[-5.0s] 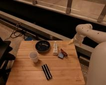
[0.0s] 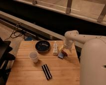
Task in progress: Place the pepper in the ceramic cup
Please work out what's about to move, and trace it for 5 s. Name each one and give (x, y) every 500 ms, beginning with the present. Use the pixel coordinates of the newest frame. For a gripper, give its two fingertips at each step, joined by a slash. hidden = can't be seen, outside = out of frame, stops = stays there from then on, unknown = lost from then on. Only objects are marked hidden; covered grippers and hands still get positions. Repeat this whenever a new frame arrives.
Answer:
dark red pepper: (64, 53) (64, 52) (64, 52) (63, 51) (63, 51) (63, 51) (63, 50) (62, 50) (62, 49) (62, 49) (62, 48)
robot's right gripper: (60, 51)/(70, 52) (60, 51)/(70, 52) (59, 52)/(69, 53) (60, 52)/(69, 53) (60, 52)/(69, 52) (60, 51)/(69, 52) (60, 51)/(69, 52) (62, 51)/(67, 51) (64, 50)/(65, 51) (64, 49)/(65, 49) (61, 45)/(62, 45)

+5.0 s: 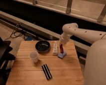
dark red pepper: (62, 48) (59, 49) (56, 49) (53, 49) (50, 49) (47, 49) (45, 50) (42, 50) (39, 50) (36, 50) (33, 50)
robot's right gripper: (61, 45)/(62, 45) (56, 43)/(57, 43) (52, 42)/(52, 42) (47, 41)/(48, 41) (44, 41)/(45, 41) (39, 40)/(40, 40) (35, 41)/(36, 40) (33, 42)/(33, 42) (32, 45)/(33, 44) (31, 46)/(32, 46) (31, 47)/(32, 47)

